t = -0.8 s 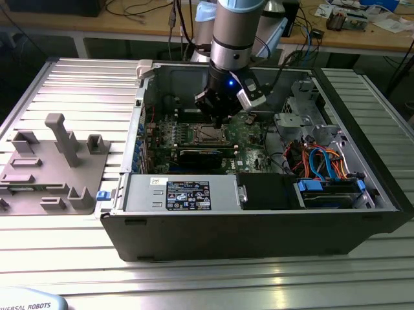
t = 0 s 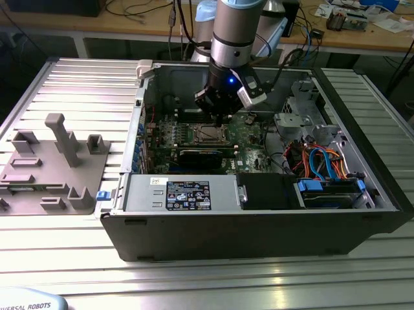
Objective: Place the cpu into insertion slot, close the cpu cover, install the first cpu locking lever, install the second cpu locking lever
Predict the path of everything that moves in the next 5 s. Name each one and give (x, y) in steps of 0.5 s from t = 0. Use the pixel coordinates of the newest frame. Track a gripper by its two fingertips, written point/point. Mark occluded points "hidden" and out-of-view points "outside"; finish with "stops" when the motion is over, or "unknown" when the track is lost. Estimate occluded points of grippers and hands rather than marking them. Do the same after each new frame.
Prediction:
gripper: (219, 124)/(218, 124) (219, 124)/(218, 124) (219, 124)/(218, 124) (219, 127)/(219, 127) (219, 130)/(219, 130) (216, 134)/(216, 134) (212, 135)/(211, 135) (207, 135)/(207, 135) (203, 139)/(203, 139) (200, 140)/(200, 140) (197, 141)/(197, 141)

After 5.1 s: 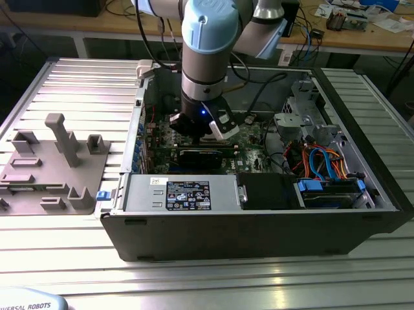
gripper: (197, 141)/(196, 141) (194, 141)/(194, 141) (194, 140)/(193, 141) (193, 141)/(193, 141) (193, 142)/(193, 142) (193, 141)/(193, 141) (197, 140)/(197, 140) (204, 139)/(203, 139) (208, 138)/(207, 138) (209, 137)/(209, 137) (210, 133)/(210, 133)

